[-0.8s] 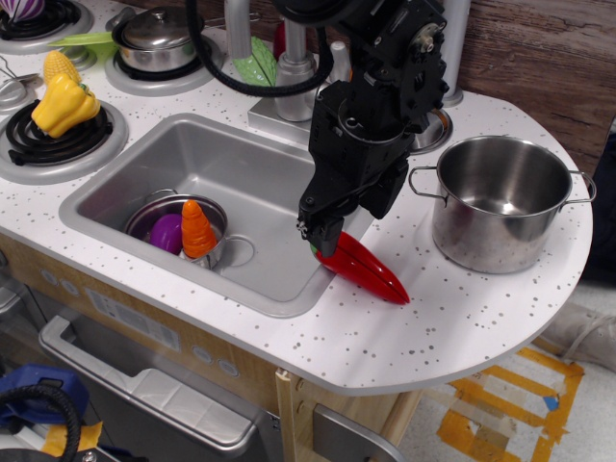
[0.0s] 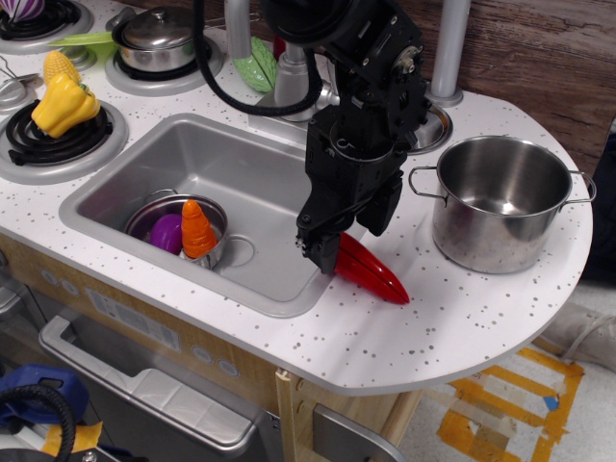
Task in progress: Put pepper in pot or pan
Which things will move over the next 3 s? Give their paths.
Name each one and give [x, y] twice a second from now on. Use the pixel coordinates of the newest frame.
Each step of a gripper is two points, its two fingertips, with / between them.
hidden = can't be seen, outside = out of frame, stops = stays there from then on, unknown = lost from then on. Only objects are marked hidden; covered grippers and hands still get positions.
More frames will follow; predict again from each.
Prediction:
red chili pepper: [363, 269] [363, 269] [369, 251] [398, 185] [427, 174] [453, 184] [478, 193]
black robot gripper: [327, 271]/[376, 234] [324, 287]/[369, 248] [330, 264]/[370, 231] [357, 193]/[396, 161] [389, 176]/[428, 141] [419, 177]/[458, 140] [449, 179]/[488, 139]

